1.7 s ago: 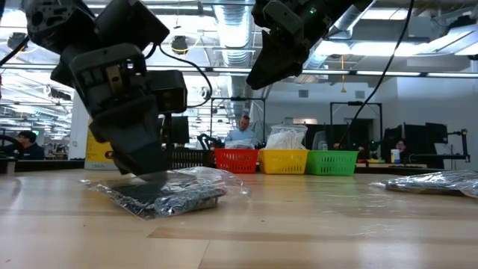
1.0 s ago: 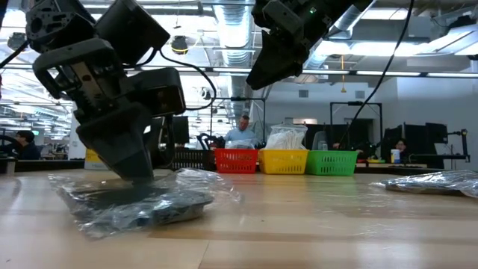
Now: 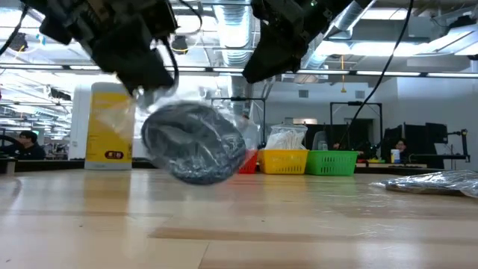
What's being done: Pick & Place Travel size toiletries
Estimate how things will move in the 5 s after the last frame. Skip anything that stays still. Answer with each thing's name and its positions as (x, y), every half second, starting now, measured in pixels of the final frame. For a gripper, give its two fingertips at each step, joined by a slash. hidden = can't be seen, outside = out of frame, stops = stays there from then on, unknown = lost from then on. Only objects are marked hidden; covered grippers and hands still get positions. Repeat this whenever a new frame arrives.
bagged black round compact: (187, 137) (197, 125) (182, 144) (161, 177) (161, 179) (161, 179) (165, 178) (170, 177) (169, 176) (170, 166) (190, 141)
robot's left gripper: (172, 86)/(172, 86) (188, 64)/(188, 64) (202, 63)/(202, 63) (192, 77)/(192, 77) (146, 141)/(144, 138) (129, 162)/(128, 159) (128, 185)/(127, 185) (141, 179)/(139, 177) (150, 173)/(150, 172) stops
robot's right gripper: (244, 78)/(247, 83) (227, 44)/(229, 53) (207, 54)/(208, 62) (211, 82)/(213, 89) (211, 133)/(214, 135) (214, 160)/(216, 159) (222, 180)/(224, 177) (217, 175)/(219, 173) (205, 186)/(207, 183) (206, 184)/(206, 184) (216, 144)/(216, 144)

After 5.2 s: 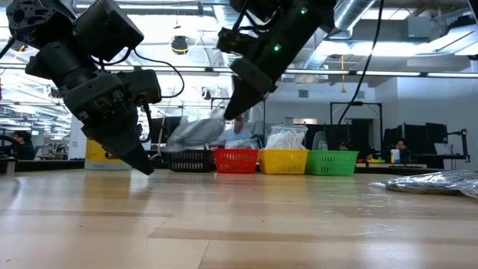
bagged black round compact: (197, 132) (223, 127) (233, 126) (238, 123) (240, 129) (241, 137) (239, 148) (238, 153) stops
robot's right gripper: (225, 121)/(225, 121) (240, 116)/(240, 116) (249, 116)/(249, 116) (254, 118)/(254, 118) (254, 122)/(254, 122) (253, 127)/(253, 127) (248, 129)/(255, 124) (247, 126)/(256, 120) (232, 106)/(239, 106) (235, 94)/(240, 96) (300, 94)/(301, 99)

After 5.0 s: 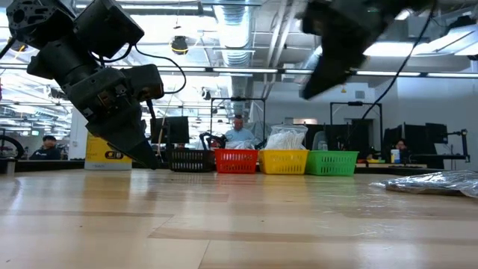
bagged black round compact: (429, 183) (429, 183) (429, 183) (429, 183) (427, 178) (424, 177) (417, 173) (377, 133) (330, 90) (308, 64) (297, 54)
robot's left gripper: (157, 167)/(156, 166) (161, 164)/(160, 163) (162, 163)/(161, 161) (163, 162)/(162, 160) (164, 161)/(163, 159) (165, 160)/(164, 159) (168, 157)/(168, 154) (198, 116)/(198, 112) (231, 59)/(230, 52) (248, 36)/(246, 23) (265, 58)/(262, 40)
robot's right gripper: (300, 94)/(301, 99) (408, 132)/(406, 134) (445, 142)/(444, 140) (461, 169)/(460, 166) (463, 186)/(462, 184) (474, 195)/(473, 195) (453, 167)/(453, 167) (390, 105)/(390, 105) (354, 67)/(354, 67) (333, 43)/(333, 43) (321, 33)/(321, 33)

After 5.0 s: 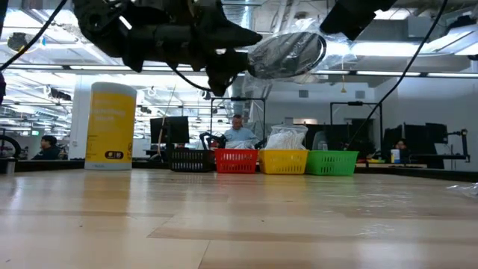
bagged black round compact: (297, 54) (290, 55) (285, 54) (277, 61) (259, 78) (243, 95) (234, 111) (232, 131) (234, 133) stops
robot's left gripper: (265, 58)/(262, 40) (270, 51)/(266, 34) (269, 44)/(268, 42) (268, 46)/(268, 44) (253, 58)/(253, 56) (237, 86)/(237, 86) (225, 99)/(226, 99) (228, 121)/(228, 121) (231, 124)/(231, 124) stops
robot's right gripper: (321, 33)/(321, 33) (316, 39)/(316, 39) (313, 40)/(313, 40) (312, 45)/(312, 46) (316, 65)/(314, 70) (314, 63)/(313, 71) (309, 59)/(309, 66) stops

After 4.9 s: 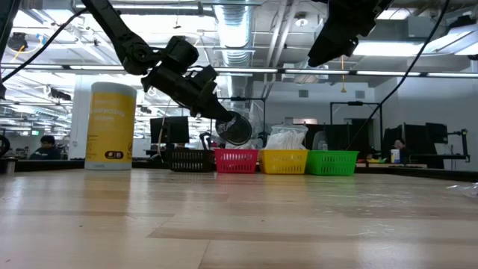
bagged black round compact: (236, 129) (239, 135) (239, 138) (237, 141) (236, 144) (237, 149) stops
robot's left gripper: (231, 120)/(232, 120) (235, 132)/(236, 132) (234, 132)/(235, 132) (230, 133)/(233, 133) (228, 129)/(235, 128) (227, 144)/(231, 144) (231, 138)/(235, 138) (251, 129)/(254, 126) (275, 116)/(274, 110) (280, 102)/(276, 91) (280, 95)/(274, 82)
robot's right gripper: (310, 60)/(309, 67) (310, 61)/(310, 67) (310, 61)/(310, 67) (310, 61)/(310, 67) (310, 62)/(309, 68) (313, 70)/(312, 76) (313, 70)/(312, 76) (313, 70)/(312, 76) (367, 84)/(363, 92) (442, 117)/(431, 124) outside

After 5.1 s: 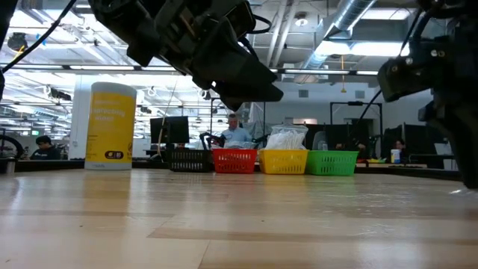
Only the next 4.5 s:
bagged tan round compact: (473, 191) (477, 194) hidden hidden hidden hidden hidden hidden (420, 127) (372, 90)
robot's left gripper: (280, 95)/(274, 82) (280, 95)/(274, 82) (280, 96)/(274, 82) (280, 96)/(274, 82) (280, 96)/(274, 82) (280, 96)/(274, 82) (280, 96)/(274, 82) (280, 95)/(274, 82) (281, 96)/(275, 83) (290, 81)/(281, 76)
robot's right gripper: outside outside outside (467, 167)/(467, 167) outside/(473, 175) outside/(474, 191) outside (477, 194)/(477, 194) (362, 115)/(362, 115) (309, 56)/(309, 56)

